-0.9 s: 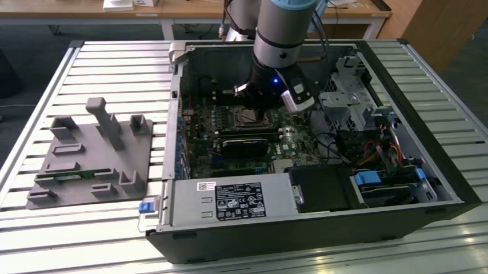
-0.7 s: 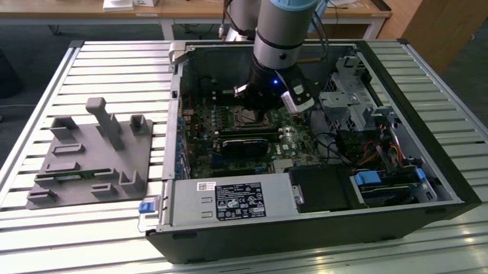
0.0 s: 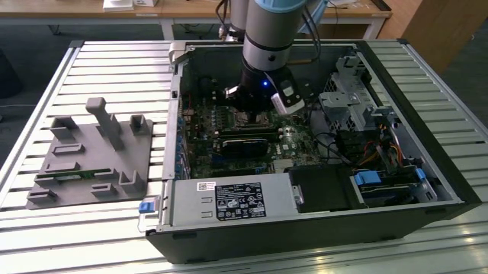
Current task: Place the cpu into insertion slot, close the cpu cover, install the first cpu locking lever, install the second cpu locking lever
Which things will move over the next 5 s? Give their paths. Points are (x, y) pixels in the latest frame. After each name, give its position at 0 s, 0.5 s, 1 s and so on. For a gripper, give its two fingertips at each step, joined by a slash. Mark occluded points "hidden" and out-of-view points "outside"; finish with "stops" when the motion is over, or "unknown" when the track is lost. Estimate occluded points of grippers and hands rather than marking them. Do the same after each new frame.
gripper: (251, 124)/(251, 124) (249, 126)/(249, 126) (248, 126)/(248, 126) (248, 126)/(248, 126) (247, 128)/(246, 128) (243, 129)/(243, 129) (242, 130)/(242, 130) (242, 132)/(242, 132) (240, 133)/(240, 133) (237, 133)/(237, 133) (236, 133)/(236, 133)

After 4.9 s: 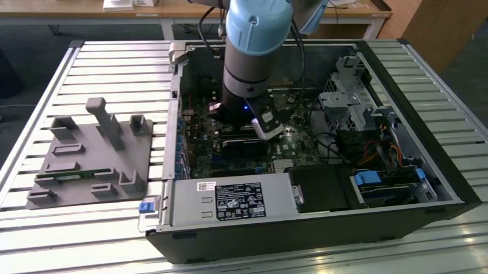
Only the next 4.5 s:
gripper: (236, 133)/(236, 133) (236, 133)/(236, 133) (236, 132)/(235, 132) (235, 132)/(235, 132) (235, 131)/(234, 131) (234, 130)/(234, 130) (234, 130)/(233, 130) (234, 127)/(233, 127) (234, 125)/(233, 125) (234, 122)/(234, 122)

